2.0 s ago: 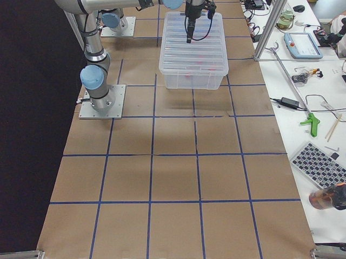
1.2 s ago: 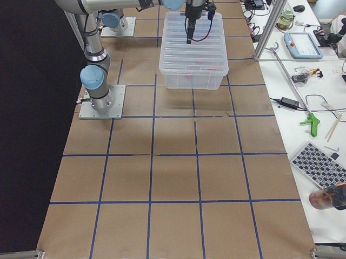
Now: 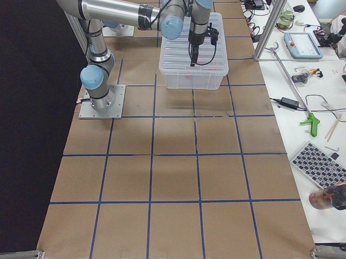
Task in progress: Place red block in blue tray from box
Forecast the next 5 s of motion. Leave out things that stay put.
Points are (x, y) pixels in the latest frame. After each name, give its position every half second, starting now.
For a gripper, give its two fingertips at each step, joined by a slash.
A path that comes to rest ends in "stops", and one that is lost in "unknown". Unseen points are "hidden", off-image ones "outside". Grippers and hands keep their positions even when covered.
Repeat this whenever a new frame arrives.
clear plastic box lid: (194, 42) (194, 42) (194, 42) (194, 42) (194, 44) (194, 46) (194, 49) (194, 51) (194, 54) (194, 57) (194, 60)
robot's right gripper: (193, 53)/(193, 65) (189, 64)/(188, 76) (187, 68)/(186, 79) (187, 69)/(186, 81) (187, 72)/(187, 84) (187, 78)/(187, 89) (187, 80)/(187, 91) (187, 83)/(187, 95) (186, 86)/(187, 98) (186, 90)/(187, 102) (186, 93)/(187, 105)

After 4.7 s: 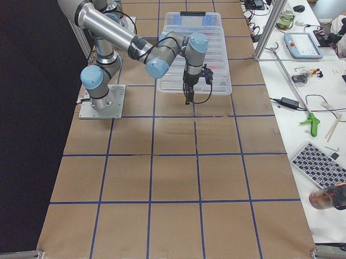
robot's left gripper: outside outside outside outside outside outside (195, 7)/(183, 8) (195, 22)/(183, 21) (195, 31)/(184, 30) (198, 36)/(186, 36) (197, 39)/(187, 39)
robot's right gripper: (186, 92)/(187, 104) (185, 95)/(186, 107) (185, 99)/(185, 111) (188, 94)/(189, 106) (195, 71)/(195, 82) (196, 47)/(194, 57) (193, 35)/(190, 45) (191, 31)/(189, 41) stops

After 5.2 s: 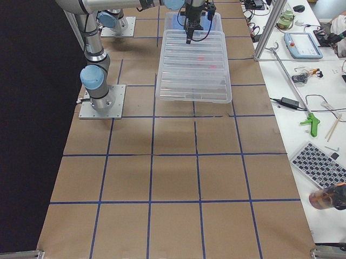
robot's left gripper: (197, 40)/(187, 40) (196, 39)/(191, 39) (197, 31)/(192, 32) (193, 17)/(189, 17) (193, 9)/(188, 9) (193, 1)/(188, 2) outside outside (191, 10)/(186, 10) (190, 17)/(186, 17) (190, 21)/(186, 21)
robot's right gripper: (190, 33)/(188, 43) (190, 33)/(188, 43) (190, 33)/(188, 43) (190, 33)/(188, 43) (190, 33)/(188, 43) (192, 37)/(191, 48) (193, 61)/(193, 74) (188, 92)/(188, 105) (182, 104)/(182, 118) (181, 108)/(180, 121) (182, 104)/(181, 117)

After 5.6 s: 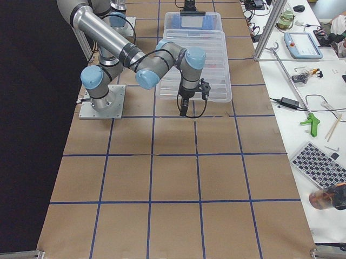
clear plastic box lid: (194, 64) (194, 61) (194, 59) (194, 56) (194, 54) (194, 52) (194, 49) (194, 46) (194, 44) stops
robot's left gripper: (190, 22)/(186, 22) (193, 20)/(183, 20) (194, 19)/(183, 19) (194, 17)/(183, 17) (193, 8)/(181, 8) outside outside outside outside outside outside
robot's right gripper: (183, 101)/(182, 115) (184, 99)/(183, 113) (184, 96)/(183, 110) (182, 92)/(181, 106) (183, 87)/(181, 100) (182, 86)/(181, 99) (182, 83)/(181, 96) (182, 80)/(181, 93) (181, 76)/(181, 88) (181, 73)/(180, 86) (181, 72)/(181, 85)

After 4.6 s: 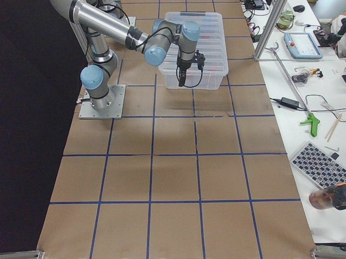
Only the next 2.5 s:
robot's right gripper: (181, 73)/(180, 85) (181, 72)/(181, 85) (190, 61)/(189, 73) (193, 42)/(191, 53) (191, 33)/(189, 44) (191, 34)/(189, 44)

